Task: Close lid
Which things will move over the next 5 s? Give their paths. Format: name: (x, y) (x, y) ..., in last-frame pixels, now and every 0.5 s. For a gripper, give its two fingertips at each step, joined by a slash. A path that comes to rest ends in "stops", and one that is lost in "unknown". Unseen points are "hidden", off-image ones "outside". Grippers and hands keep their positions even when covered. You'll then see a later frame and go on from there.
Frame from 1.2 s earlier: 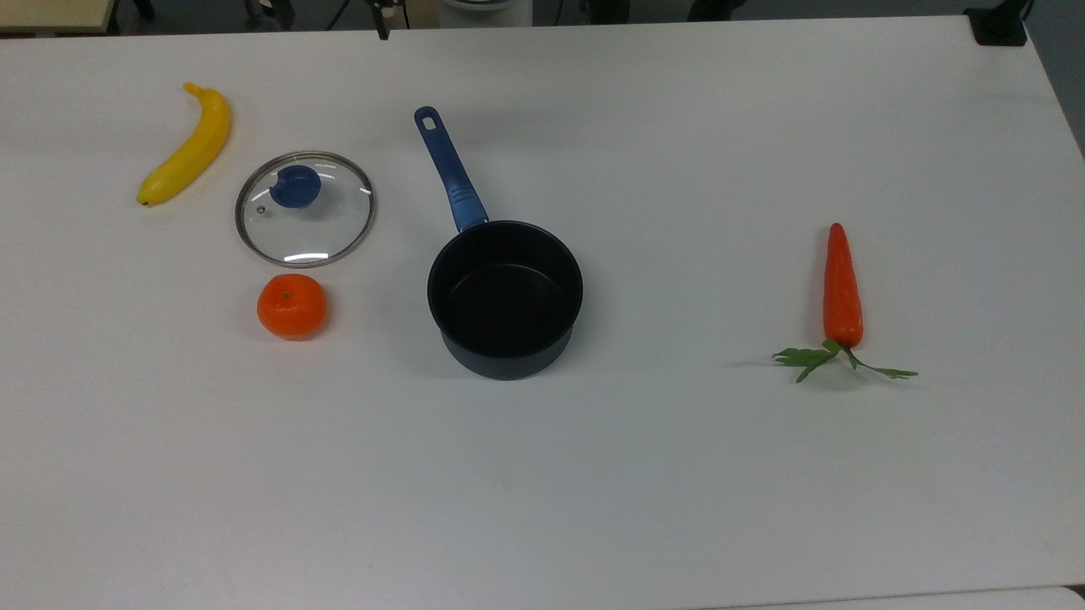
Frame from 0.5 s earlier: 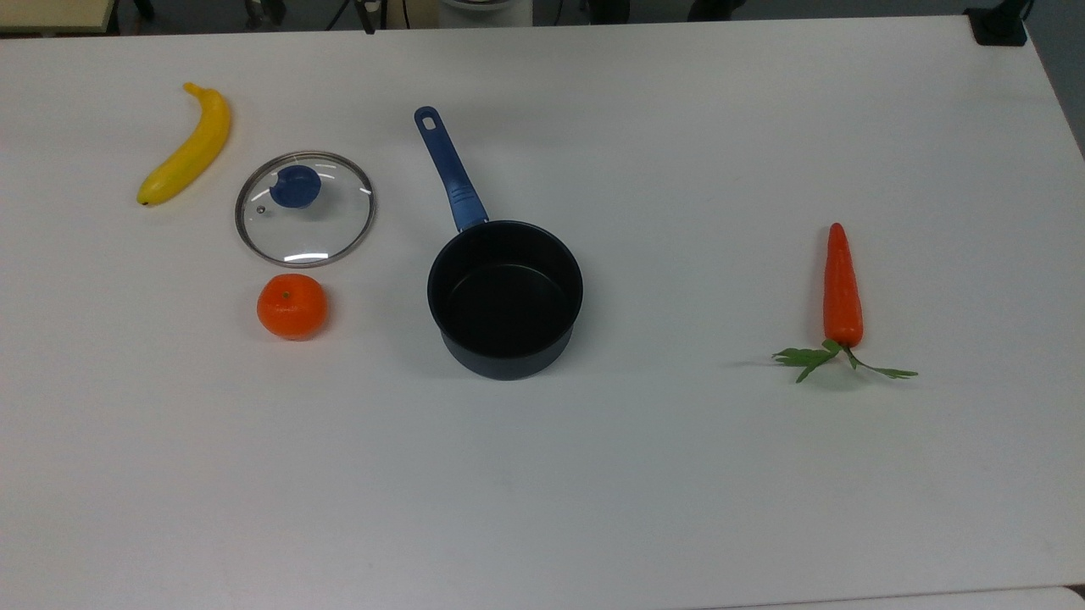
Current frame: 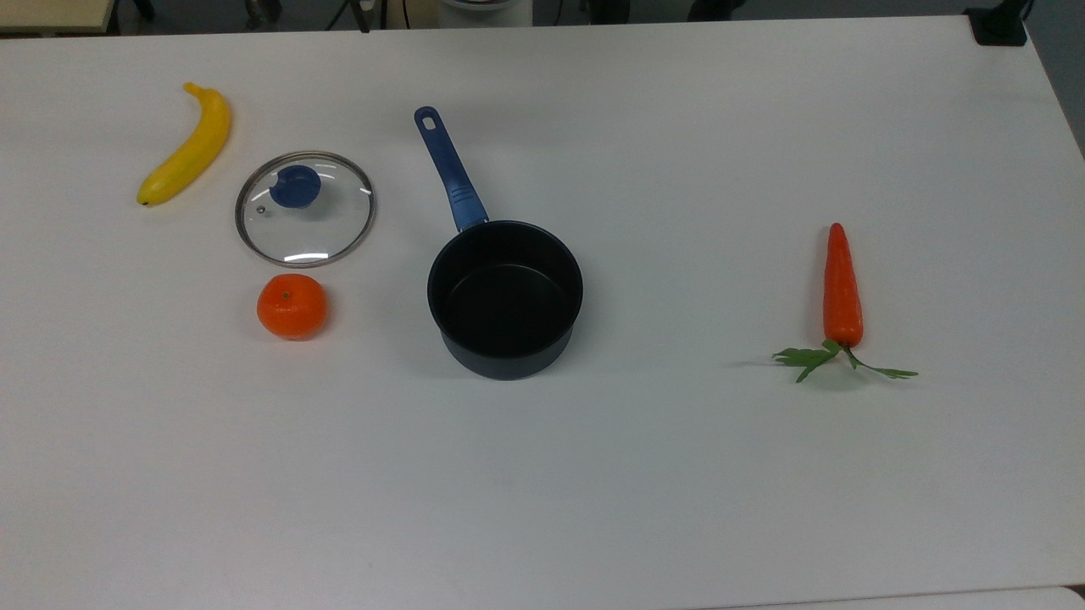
glass lid with blue knob: (305, 208) (305, 208) (305, 208) (305, 208) (305, 208) (312, 210) (312, 210) (312, 210) (313, 211) (308, 209) (293, 190)
gripper: (278, 17)/(363, 26) (251, 57)/(327, 72) (231, 120)/(299, 135) (235, 157)/(298, 171) (249, 172)/(311, 186) (273, 189)/(331, 202) (277, 195)/(334, 209) (281, 184)/(337, 197) (284, 185)/(334, 197) (286, 186)/(329, 196) (268, 155)/(312, 168)

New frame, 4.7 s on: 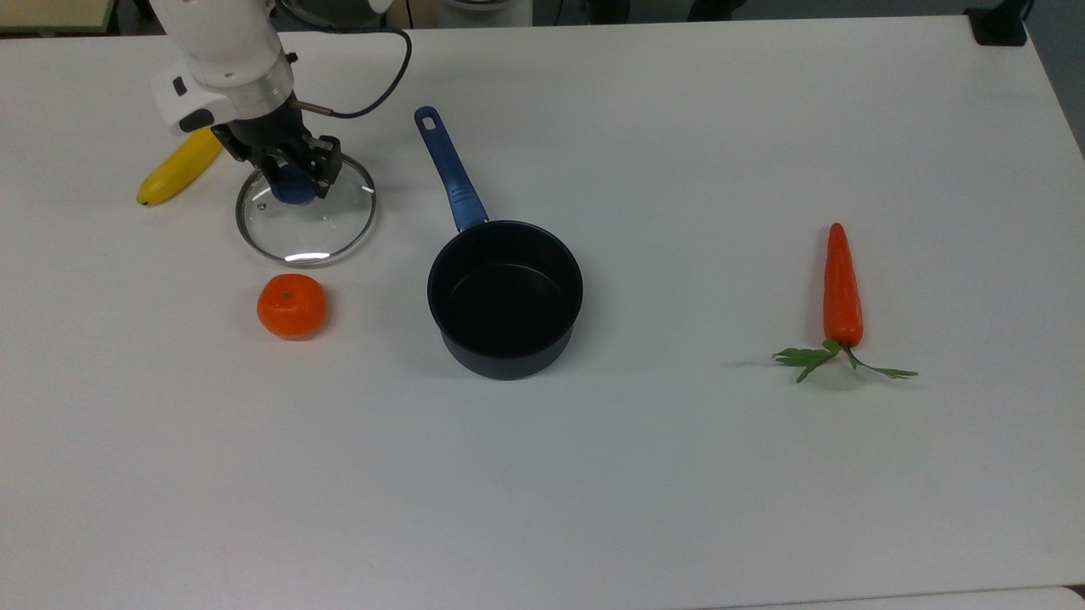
glass lid with blue knob: (305, 207) (286, 179) (315, 182) (431, 239) (496, 272) (510, 283) stops
gripper: (280, 180)/(323, 191) (253, 134)/(297, 149) (284, 144)/(329, 165) (401, 203)/(450, 223) (479, 237)/(527, 256) (490, 248)/(538, 267) (493, 256)/(540, 276) (489, 257)/(536, 277) (485, 259)/(533, 279) (442, 237)/(516, 269) (337, 101)/(421, 116)

